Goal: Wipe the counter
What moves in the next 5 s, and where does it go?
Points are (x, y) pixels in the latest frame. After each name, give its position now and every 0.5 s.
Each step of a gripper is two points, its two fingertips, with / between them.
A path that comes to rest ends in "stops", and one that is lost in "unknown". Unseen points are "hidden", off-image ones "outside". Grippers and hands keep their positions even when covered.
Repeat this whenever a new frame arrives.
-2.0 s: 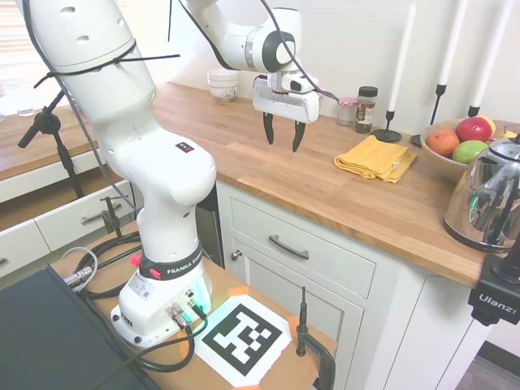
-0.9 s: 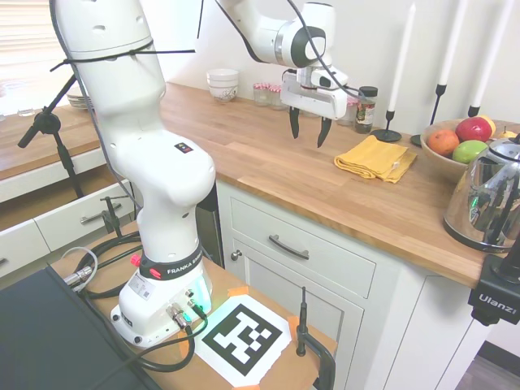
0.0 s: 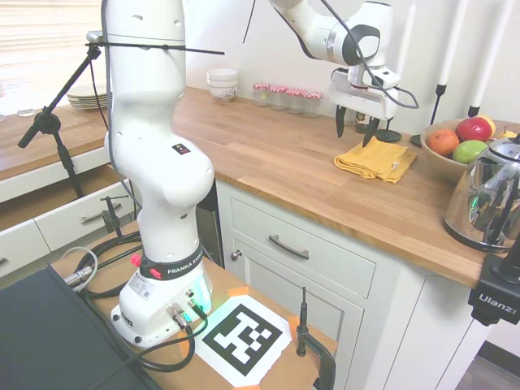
yellow cloth: (376, 158) (376, 158) (376, 158) (376, 158) (376, 158) (376, 158) (375, 158) (372, 157) (363, 154) (340, 146) (314, 139)
gripper: (365, 143)/(343, 134) (379, 152)/(357, 142) (380, 160)/(358, 150) (380, 165)/(358, 154) (381, 168)/(359, 157) (382, 170)/(360, 159) (374, 167)/(362, 160) (365, 164)/(360, 162) (356, 160)/(355, 159) (335, 152)/(334, 151) (311, 144)/(310, 143)

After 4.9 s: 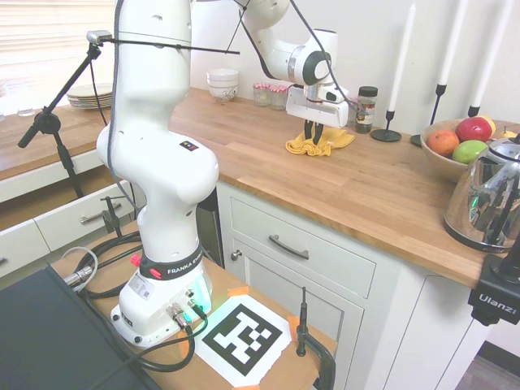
yellow cloth: (319, 140) (295, 136) (275, 133) (264, 132) (258, 131) (274, 133) (290, 136) (308, 140) (339, 149) (359, 157) (370, 161)
gripper: (316, 145)/(314, 145) (293, 140)/(291, 139) (272, 136)/(271, 136) (261, 135)/(260, 135) (255, 134)/(254, 134) (258, 135)/(257, 134) (285, 139)/(284, 139) (308, 146)/(306, 145) (336, 155)/(335, 154) (357, 165)/(356, 164) (363, 168)/(362, 167)

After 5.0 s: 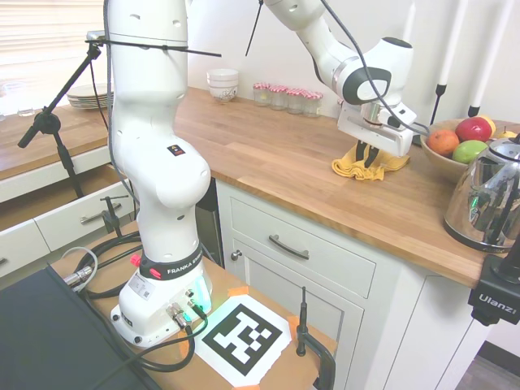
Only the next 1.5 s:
gripper: (363, 168)/(362, 167) (368, 171)/(363, 168) (373, 174)/(358, 166) (376, 179)/(352, 165)

